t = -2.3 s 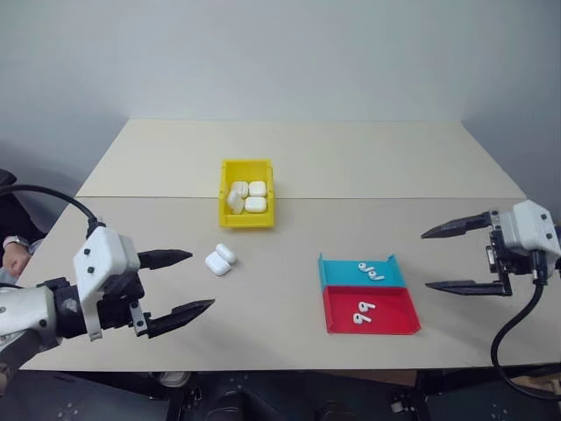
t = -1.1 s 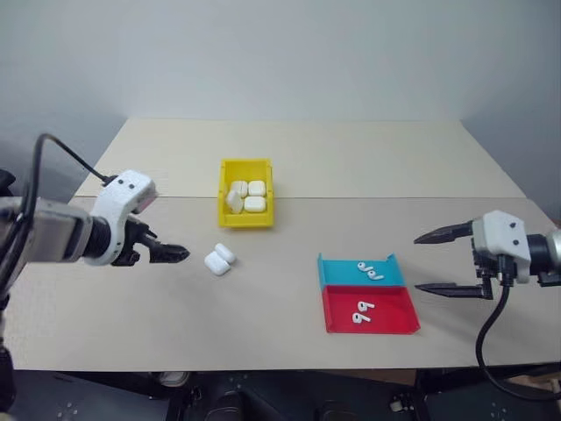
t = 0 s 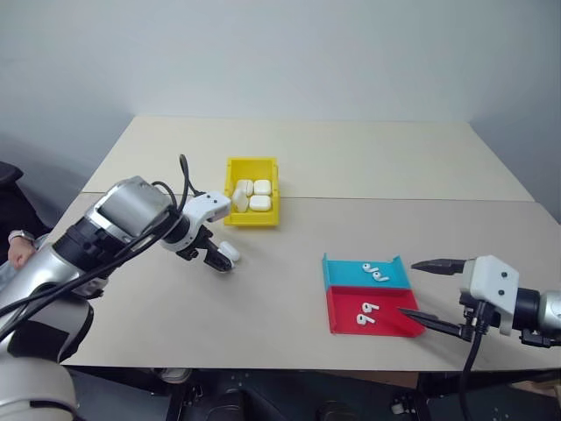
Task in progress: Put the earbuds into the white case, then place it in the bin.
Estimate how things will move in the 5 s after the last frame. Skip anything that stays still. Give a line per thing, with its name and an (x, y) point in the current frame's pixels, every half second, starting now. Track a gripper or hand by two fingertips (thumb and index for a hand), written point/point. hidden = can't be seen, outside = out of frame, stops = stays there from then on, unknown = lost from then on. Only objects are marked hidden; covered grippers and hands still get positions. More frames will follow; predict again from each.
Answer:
white earbud charging case: (225, 257) (225, 257) (226, 257) (227, 257) (233, 256) (242, 253) (242, 253) (240, 254) (228, 261) (210, 273) (211, 271)
left gripper: (221, 260)/(231, 268) (220, 255)/(233, 272) (217, 252)/(231, 276) (217, 252)/(231, 278) (219, 258)/(229, 275) (216, 266)/(221, 271) (243, 262)/(248, 266) (268, 255)/(271, 260) (252, 260)/(256, 265) (223, 273)/(226, 277) (206, 284)/(210, 289)
person's hand with wristwatch: (31, 256)/(19, 268) (33, 255)/(22, 268) (33, 256)/(22, 268) (33, 256)/(23, 268) (34, 256)/(23, 268) (32, 256)/(22, 268) (34, 255)/(24, 268) (35, 256)/(24, 268) (37, 245)/(36, 251) (44, 225)/(60, 221) (43, 221)/(62, 217)

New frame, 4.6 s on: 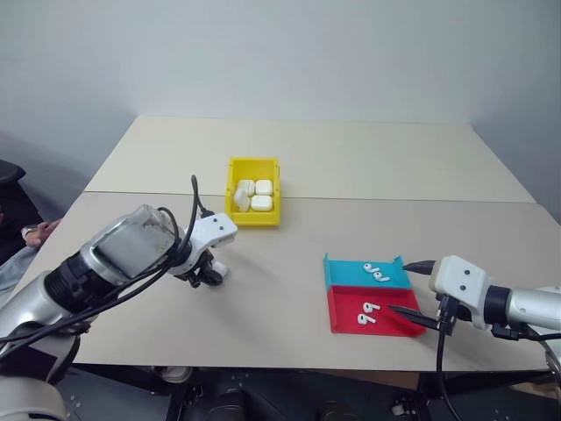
white earbud charging case: (212, 270) (211, 271) (210, 271) (210, 271) (210, 271) (221, 265) (224, 263) stops
left gripper: (217, 277)/(222, 282) (203, 286)/(207, 290) (184, 279)/(189, 283) (181, 290)/(186, 295) (188, 273)/(192, 278) (205, 255)/(208, 259) (209, 254)/(215, 260) (215, 260)/(222, 269) (216, 261)/(226, 274) (218, 257)/(233, 278) (219, 257)/(237, 280)
right gripper: (402, 268)/(387, 305) (402, 268)/(388, 305) (401, 268)/(388, 305) (400, 268)/(387, 305) (400, 274)/(387, 311) (401, 275)/(386, 312) (400, 276)/(386, 313) (400, 278)/(386, 316) (401, 280)/(387, 318) (397, 281)/(384, 319) (396, 282)/(382, 319)
person's hand with wristwatch: (44, 225)/(60, 220) (42, 220)/(63, 216) (41, 216)/(62, 214) (39, 225)/(49, 227) (41, 236)/(35, 248) (36, 250)/(25, 264) stops

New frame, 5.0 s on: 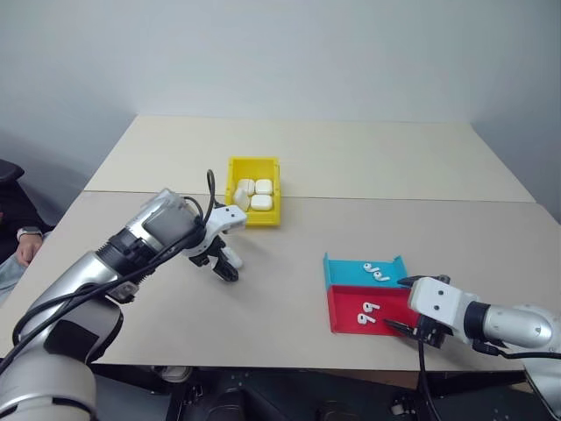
white earbud charging case: (227, 263) (228, 262) (228, 262) (210, 254) (240, 243) (272, 266) (286, 287) (289, 292) stops
left gripper: (219, 257)/(237, 280) (216, 259)/(233, 282) (216, 260)/(231, 278) (203, 246)/(216, 270) (233, 234)/(251, 262) (267, 251)/(285, 285) (283, 268)/(299, 305) (286, 274)/(301, 309) stops
right gripper: (396, 282)/(382, 319) (397, 282)/(384, 319) (399, 284)/(385, 322) (396, 278)/(384, 317) (397, 279)/(397, 328) (387, 284)/(390, 325) (373, 294)/(373, 321) (363, 302)/(363, 323) (358, 306)/(360, 323) (358, 310)/(359, 321) (358, 311)/(359, 320)

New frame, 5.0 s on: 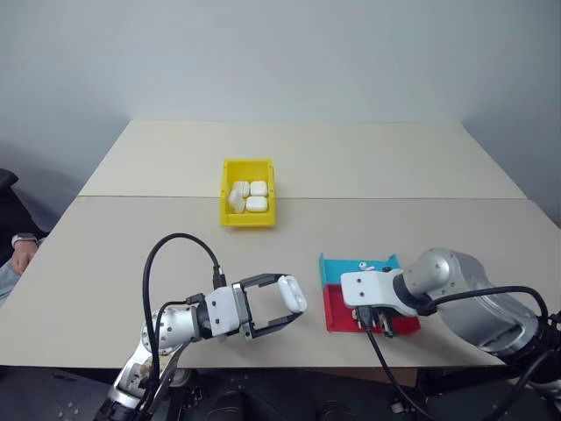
white earbud charging case: (292, 295) (294, 261) (297, 265) (299, 269) (302, 273) (305, 276) (288, 281) (281, 285) (282, 288) (284, 289) (287, 289)
white earbud: (360, 316) (353, 225) (339, 209) (319, 233) (306, 249) (310, 260) (291, 268) (282, 273) (283, 276) (285, 276) (288, 277)
left gripper: (289, 276)/(304, 311) (295, 240)/(310, 288) (300, 241)/(315, 295) (300, 244)/(316, 299) (301, 247)/(318, 304) (304, 250)/(320, 307) (290, 259)/(297, 304) (282, 265)/(290, 305) (282, 268)/(293, 307) (284, 269)/(295, 307) (287, 269)/(297, 308)
right gripper: (358, 311)/(359, 320) (351, 217)/(348, 233) (331, 200)/(330, 221) (312, 224)/(312, 245) (299, 239)/(301, 260) (300, 229)/(304, 273) (340, 222)/(343, 262) (350, 233)/(355, 262) (354, 246)/(361, 269) (357, 252)/(362, 272) (360, 257)/(364, 275)

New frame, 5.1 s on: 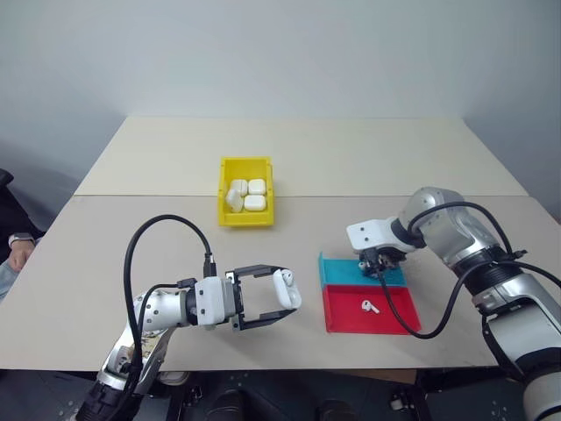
white earbud charging case: (287, 289) (287, 289) (290, 275) (295, 258) (310, 252) (313, 250) (313, 249) (314, 250) (321, 259) (328, 268) (327, 262)
white earbud: (288, 277) (288, 277) (291, 263) (295, 246) (312, 239) (315, 237) (314, 236) (313, 235) hidden hidden hidden
white earbud: (365, 267) (365, 266) (364, 242) (362, 212) (343, 230) (328, 248) (323, 254) (322, 256) hidden hidden hidden
left gripper: (287, 269)/(297, 308) (287, 269)/(297, 308) (289, 256)/(302, 296) (292, 238)/(308, 281) (306, 232)/(325, 278) (309, 231)/(329, 276) (308, 230)/(327, 275) (309, 231)/(327, 276) (317, 238)/(333, 282) (324, 246)/(338, 289) (323, 242)/(332, 283)
right gripper: (360, 259)/(364, 274) (361, 261)/(364, 270) (360, 236)/(360, 248) (360, 205)/(356, 220) (340, 223)/(336, 237) (325, 240)/(321, 256) (322, 245)/(316, 265) (322, 247)/(313, 271) (308, 252)/(302, 267) (295, 258)/(292, 263) (312, 248)/(309, 253)
person's hand with wristwatch: (31, 254)/(20, 268) (31, 255)/(20, 269) (34, 253)/(24, 267) (39, 251)/(28, 265) (37, 253)/(26, 267) (36, 253)/(25, 268) (36, 253)/(25, 267) (37, 252)/(26, 266) (37, 252)/(26, 265) (38, 251)/(27, 264) (32, 239)/(23, 251)

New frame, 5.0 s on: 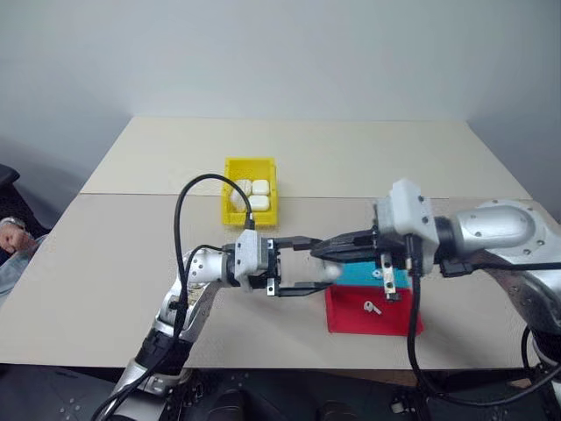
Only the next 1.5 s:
white earbud charging case: (327, 262) (301, 199) hidden hidden
left gripper: (323, 242)/(332, 283) (282, 184)/(301, 206) (239, 172)/(263, 182) (240, 170)/(275, 182)
right gripper: (312, 248)/(309, 253) (342, 216)/(341, 220) (360, 237)/(359, 240) (365, 239)/(364, 243)
person's hand with wristwatch: (32, 239)/(23, 251) (34, 226)/(21, 240) (25, 225)/(17, 237) (30, 239)/(17, 253)

